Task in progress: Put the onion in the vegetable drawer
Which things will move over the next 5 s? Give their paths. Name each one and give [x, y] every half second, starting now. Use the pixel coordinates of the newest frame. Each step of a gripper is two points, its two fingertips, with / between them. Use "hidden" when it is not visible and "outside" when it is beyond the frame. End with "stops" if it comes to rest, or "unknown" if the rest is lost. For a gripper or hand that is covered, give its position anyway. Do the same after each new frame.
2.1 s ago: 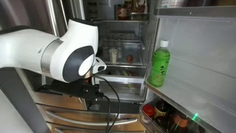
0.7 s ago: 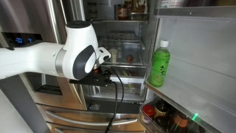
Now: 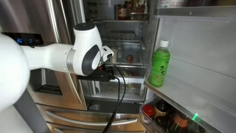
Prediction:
gripper: [109, 79]/[96, 78] [109, 79]/[96, 78] [111, 78]/[97, 77] [118, 70]/[105, 70] [126, 66]/[114, 65] [128, 64]/[118, 63] [129, 61]/[119, 61] [129, 61]/[119, 61] [134, 60]/[125, 60] [133, 61]/[124, 61] [134, 59]/[126, 60]

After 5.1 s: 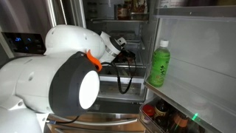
brown onion: [130, 58] [130, 58] [130, 58] [130, 58] [130, 58] [129, 59] [128, 59] [128, 61] [128, 67] [131, 80] [130, 90]
gripper: [135, 58]/[127, 59] [136, 59]/[128, 60] [136, 61]/[129, 62] [134, 62]/[129, 63] [132, 63]/[131, 63] [131, 62]/[131, 62] [130, 59]/[129, 59] [130, 56]/[130, 56] [129, 60]/[129, 60] [129, 67]/[129, 68] [132, 62]/[126, 64]

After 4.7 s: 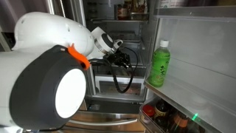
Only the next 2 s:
brown onion: [135, 90] [126, 90] stops
gripper: [131, 67]/[128, 68] [132, 58]/[123, 61] [129, 58]/[119, 58] [127, 61]/[117, 59] [125, 63]/[115, 59]

